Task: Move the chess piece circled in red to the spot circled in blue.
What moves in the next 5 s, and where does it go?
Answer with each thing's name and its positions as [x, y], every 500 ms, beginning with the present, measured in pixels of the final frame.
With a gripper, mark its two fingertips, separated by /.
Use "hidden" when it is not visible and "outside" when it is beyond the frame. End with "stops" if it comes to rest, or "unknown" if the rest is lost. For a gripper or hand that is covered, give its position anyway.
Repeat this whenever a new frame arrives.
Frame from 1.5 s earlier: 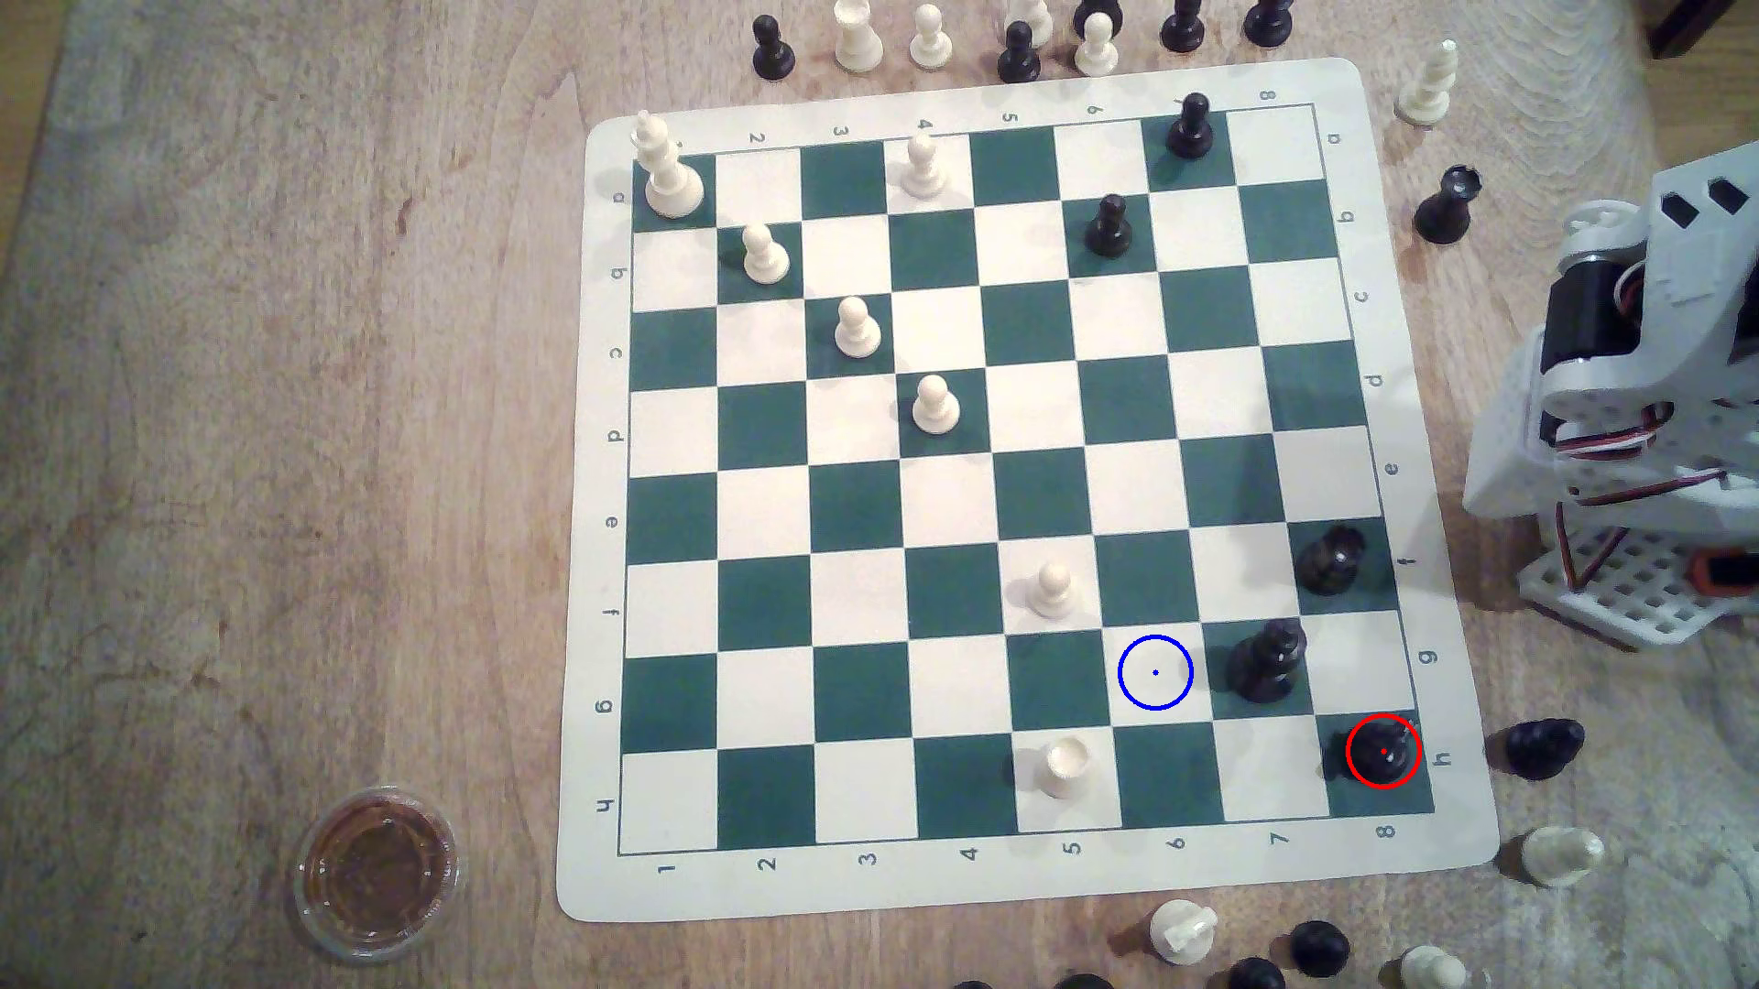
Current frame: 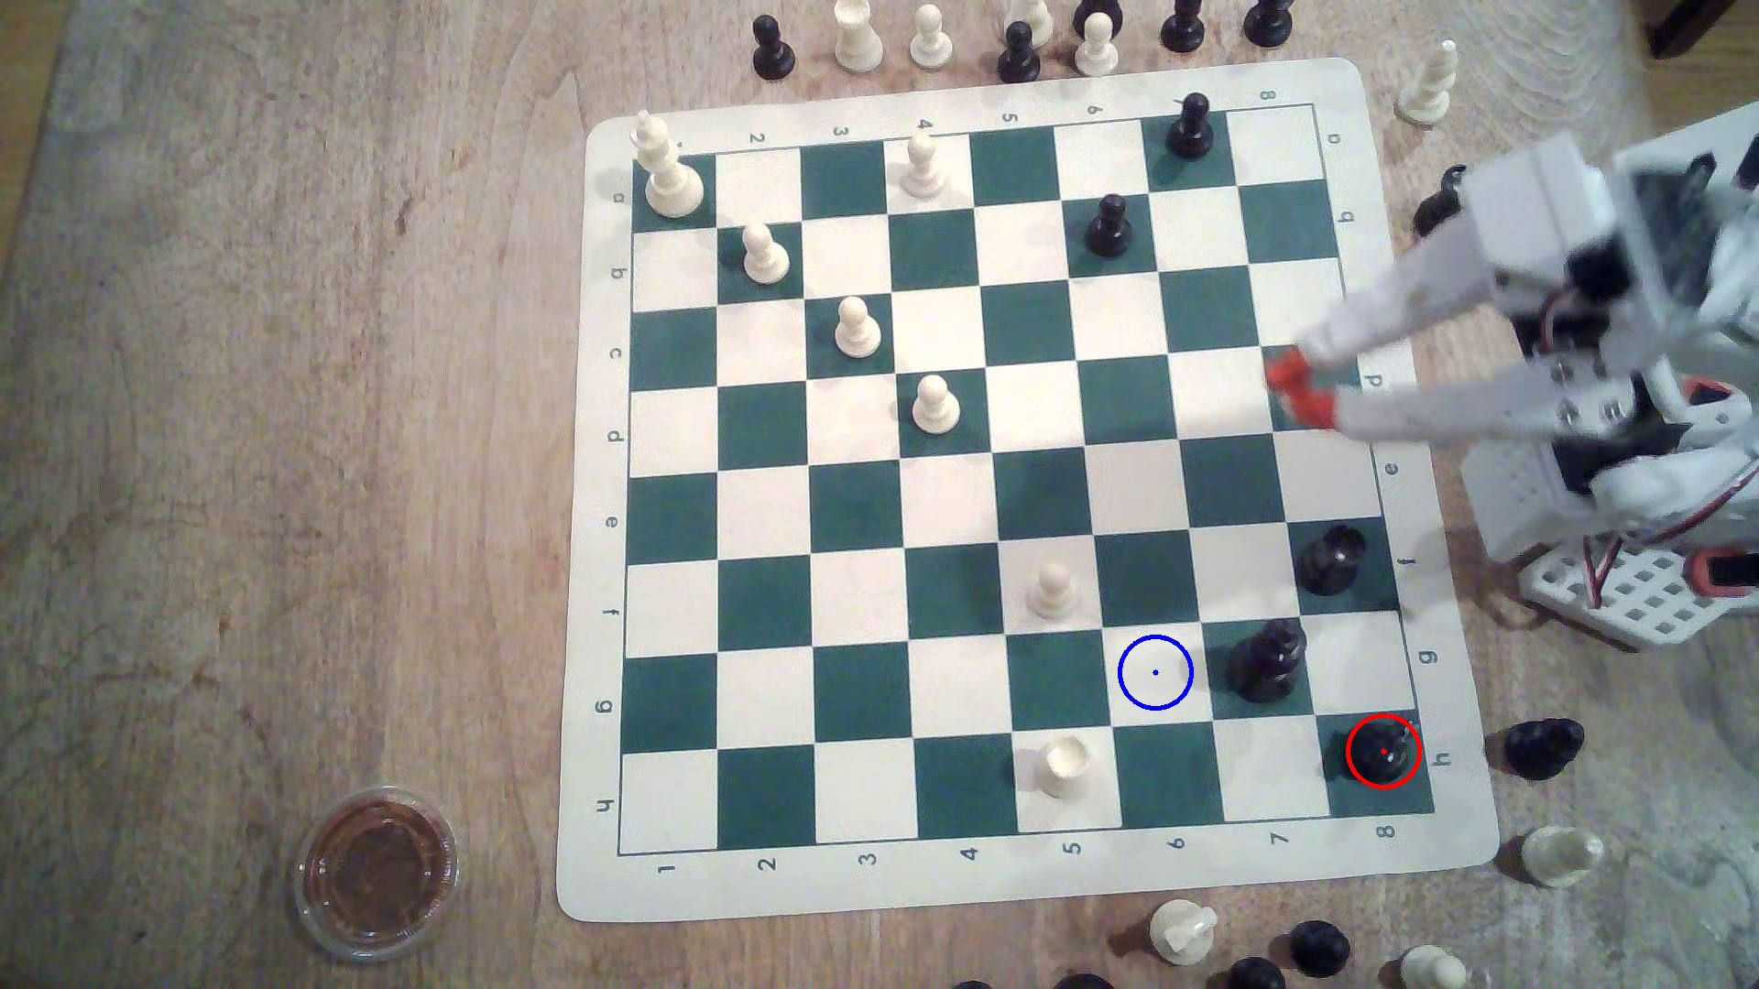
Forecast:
gripper: [1260, 449]/[1261, 449] [1388, 620]/[1398, 607] [1421, 695]/[1435, 669] [1412, 727]/[1424, 703] [1408, 750]/[1420, 726] [1404, 753]/[1411, 740] [1396, 769]/[1400, 761] [1252, 713]/[1259, 708] [1163, 670]/[1170, 666] [1177, 687]/[1184, 683] [1179, 690]/[1186, 686]

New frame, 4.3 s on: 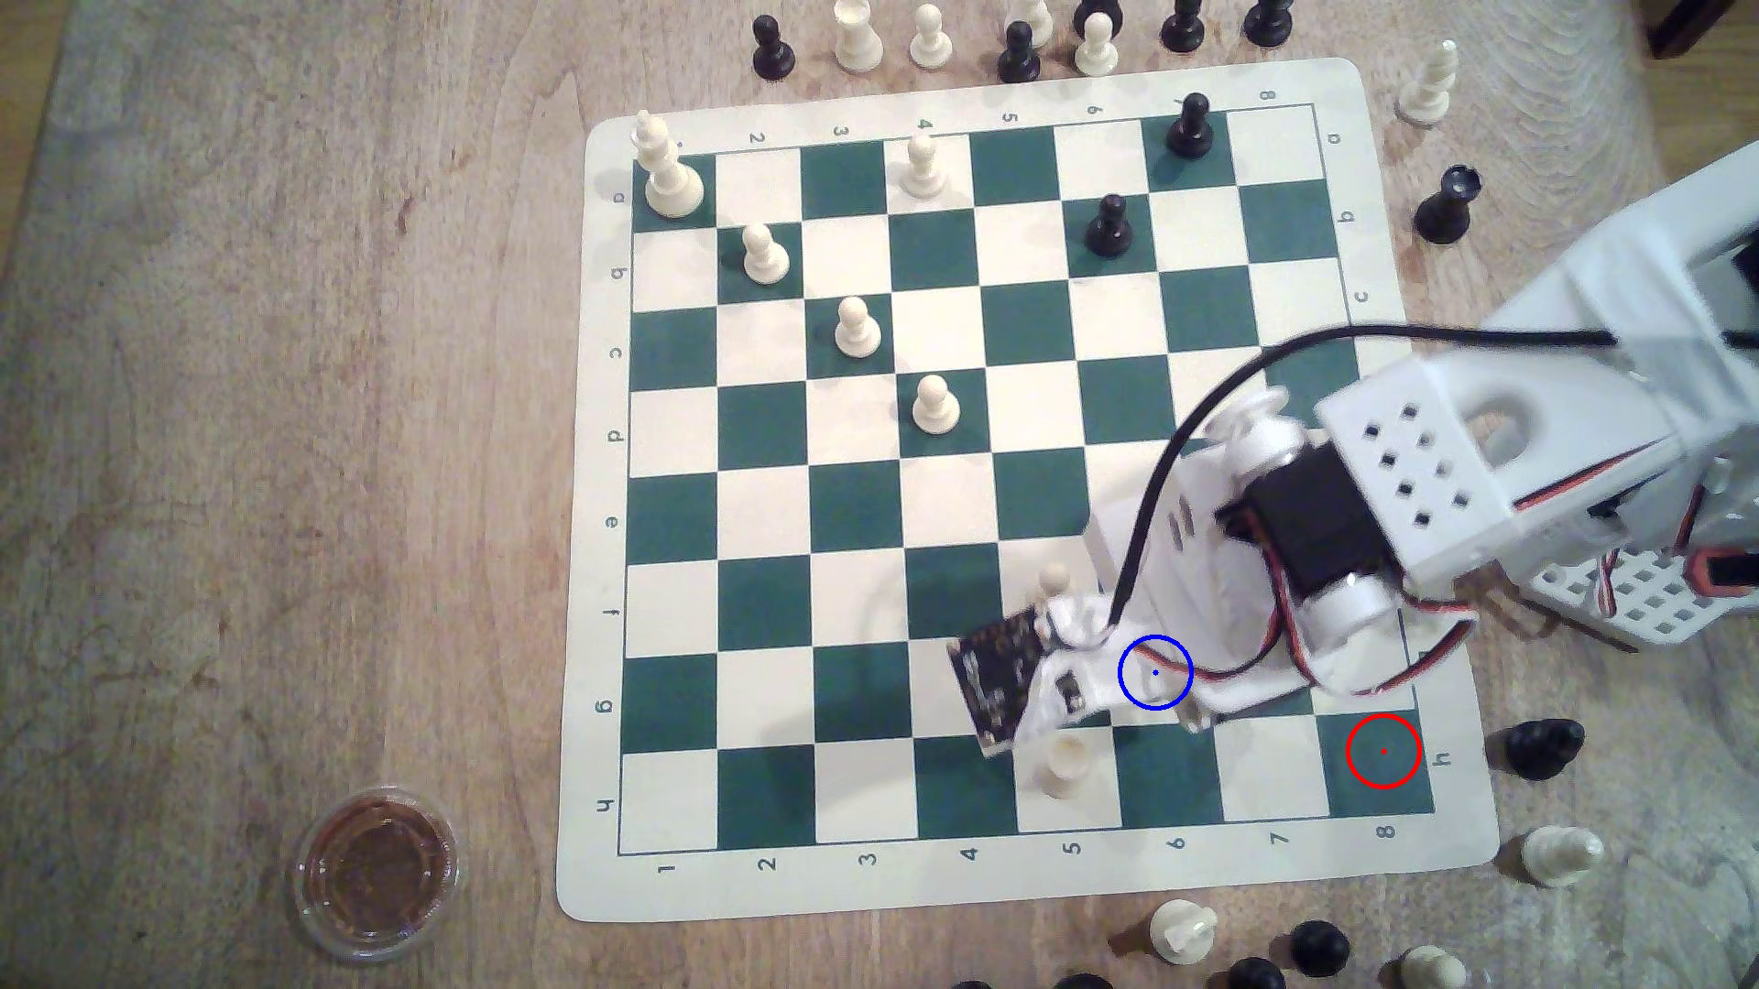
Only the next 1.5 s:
gripper: [1165, 681]/[1173, 677] [1184, 688]/[1191, 684] [1176, 691]/[1185, 686] [1185, 660]/[1225, 637]

